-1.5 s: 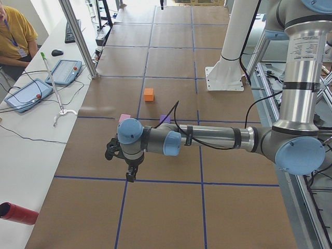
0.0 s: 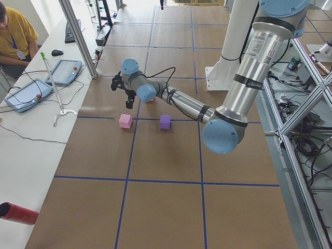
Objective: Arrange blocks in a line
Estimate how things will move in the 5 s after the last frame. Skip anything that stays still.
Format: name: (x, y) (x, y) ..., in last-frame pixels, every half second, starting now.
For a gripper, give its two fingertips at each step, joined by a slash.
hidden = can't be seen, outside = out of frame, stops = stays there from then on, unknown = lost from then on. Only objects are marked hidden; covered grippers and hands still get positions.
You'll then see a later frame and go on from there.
orange block: (149, 94) (149, 94) (149, 94) (148, 96) (146, 102) (144, 108) (144, 116) (145, 123) stops
left gripper: (129, 109)/(130, 107) (135, 105)/(137, 102) (142, 101)/(143, 97) (147, 100)/(148, 95) (145, 106)/(146, 101) (144, 112)/(144, 107) (144, 120)/(145, 115) (143, 126)/(144, 120) (138, 125)/(139, 119) (134, 147)/(135, 143) (129, 170)/(131, 166)

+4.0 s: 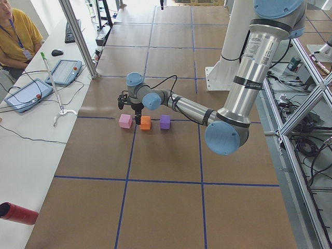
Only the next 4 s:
left gripper: (138, 125)/(139, 119) (133, 148)/(135, 143) (129, 171)/(131, 167) (127, 183)/(129, 179) (128, 184)/(130, 180) stops

